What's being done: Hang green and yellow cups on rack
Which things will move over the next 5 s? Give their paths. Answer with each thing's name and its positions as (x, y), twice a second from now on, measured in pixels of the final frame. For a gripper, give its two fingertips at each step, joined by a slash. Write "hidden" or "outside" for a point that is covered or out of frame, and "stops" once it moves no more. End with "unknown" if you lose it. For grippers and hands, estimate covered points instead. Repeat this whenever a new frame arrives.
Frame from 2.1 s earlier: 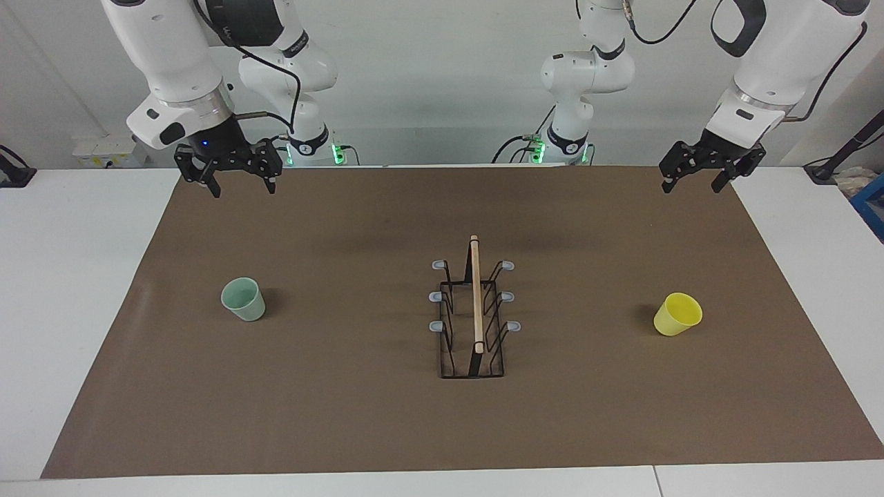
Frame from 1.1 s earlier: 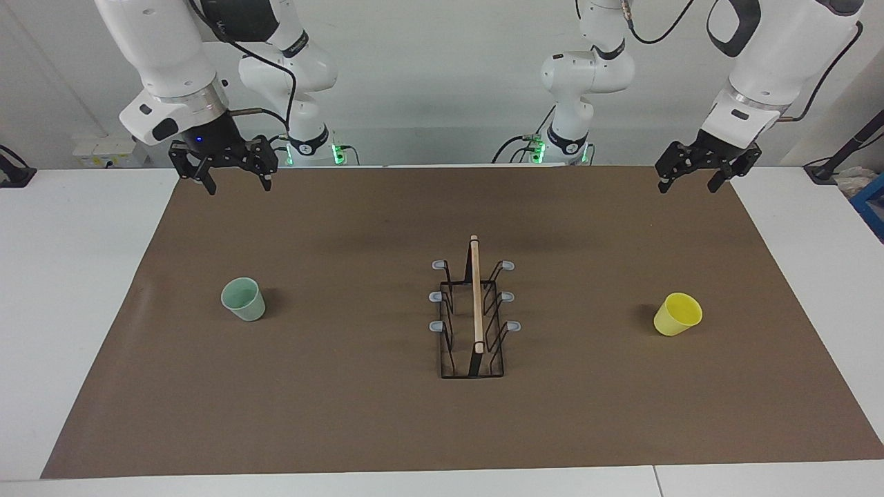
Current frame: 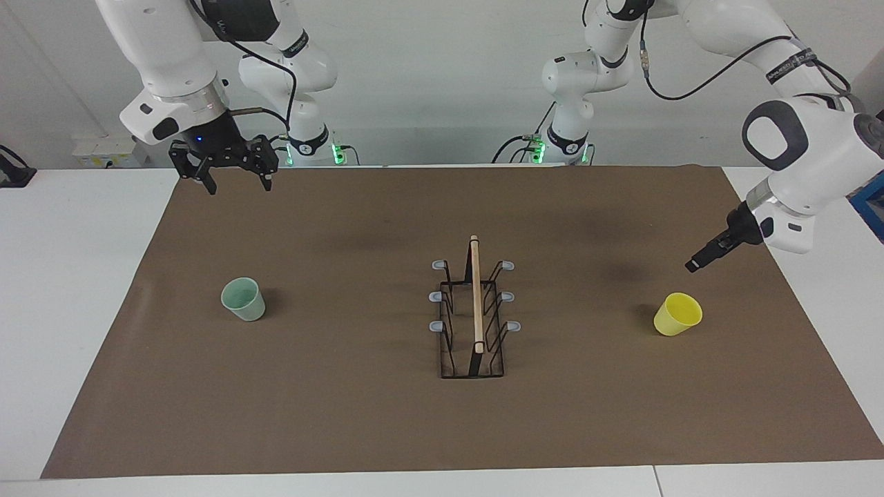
yellow cup: (677, 313) (677, 313) (677, 313) (677, 313) (677, 313) (674, 316) (674, 316) (674, 316) (679, 310) (673, 299) (626, 279)
robot's left gripper: (692, 270)/(714, 252) (704, 308)/(703, 279) (724, 326)/(704, 292) (725, 338)/(699, 303) (701, 339)/(678, 305) (687, 336)/(663, 302) (680, 337)/(655, 305) (678, 337)/(660, 314) (693, 334)/(673, 312) (663, 311)/(654, 290) (637, 304)/(638, 283)
robot's right gripper: (216, 190)/(267, 187) (215, 193)/(266, 190) (192, 202)/(246, 193) (187, 208)/(233, 190) (194, 232)/(214, 201) (253, 277)/(257, 243) (283, 297)/(283, 265) (268, 311)/(269, 280) (259, 314)/(260, 285) (250, 322)/(247, 293) (242, 326)/(237, 298)

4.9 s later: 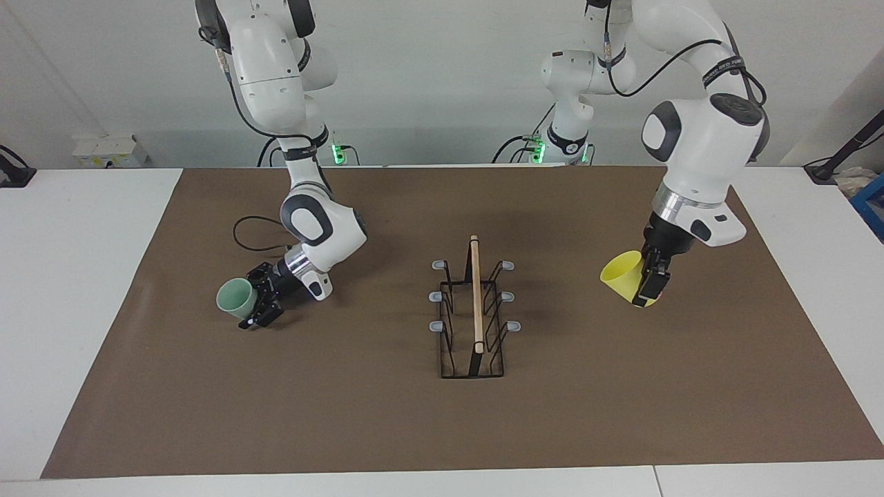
green cup: (239, 300) (238, 298) (243, 284) (258, 266) (300, 258) (321, 250) (335, 245) (348, 240) (374, 235) (422, 233) (427, 247)
yellow cup: (628, 279) (607, 281) (563, 270) (542, 262) (522, 257) (509, 268) (503, 276) stops
robot's left gripper: (641, 303)/(641, 282) (608, 305)/(616, 285) (569, 286)/(582, 270) (547, 278)/(563, 265) (525, 272)/(542, 260) (510, 267)/(530, 256) (504, 264)/(531, 249) (554, 273)/(584, 252) (619, 280)/(654, 262) (679, 258)/(721, 250) (695, 216)/(744, 215)
robot's right gripper: (242, 326)/(238, 297) (238, 323)/(236, 303) (241, 311)/(243, 292) (254, 290)/(264, 271) (301, 284)/(315, 265) (335, 274)/(348, 252) (349, 269)/(360, 245) (353, 251)/(365, 227) (387, 247)/(400, 224) (431, 244)/(445, 220) (442, 263)/(456, 239)

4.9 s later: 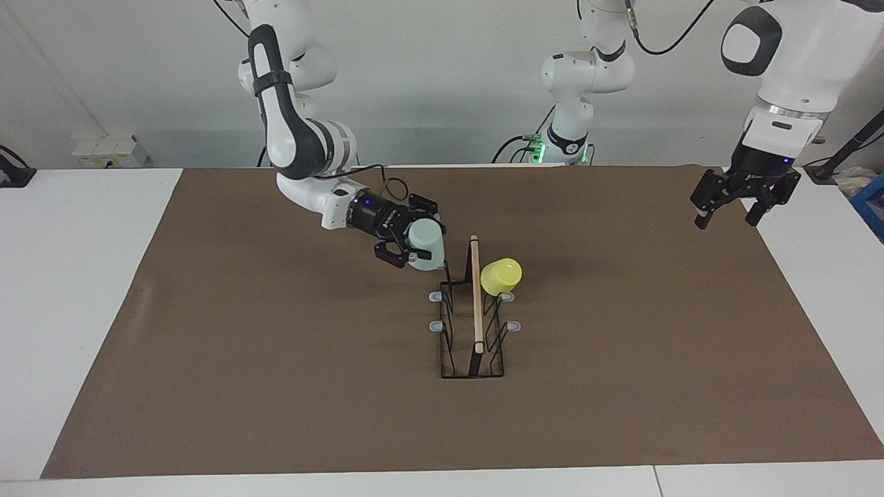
green cup: (425, 244) (432, 255) (439, 265) (445, 273) stops
robot's left gripper: (701, 220)/(749, 218) (678, 190)/(726, 192) (676, 187)/(725, 189) (678, 181)/(727, 183) (669, 180)/(719, 183) stops
robot's right gripper: (436, 260)/(451, 236) (455, 276)/(469, 253) (451, 285)/(464, 264) (453, 286)/(467, 264) (445, 290)/(466, 257) (438, 285)/(460, 253) (423, 274)/(446, 243) (380, 274)/(401, 244) (329, 260)/(350, 225) (306, 234)/(325, 195) (281, 213)/(312, 176)

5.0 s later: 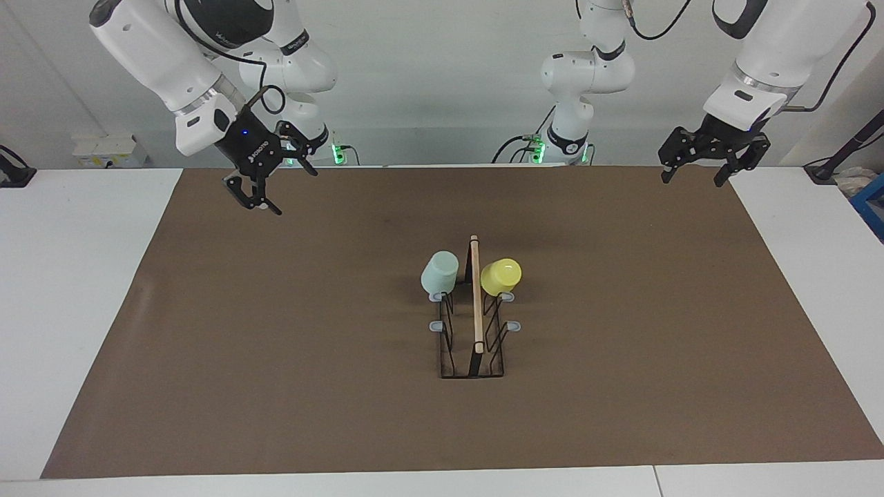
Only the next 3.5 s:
robot's right gripper: (281, 212)/(313, 176) (280, 196)/(323, 177) (253, 193)/(296, 183) (209, 189)/(258, 188) (208, 184)/(257, 189) (224, 203)/(273, 207) (224, 202)/(272, 206) (221, 192)/(270, 196)

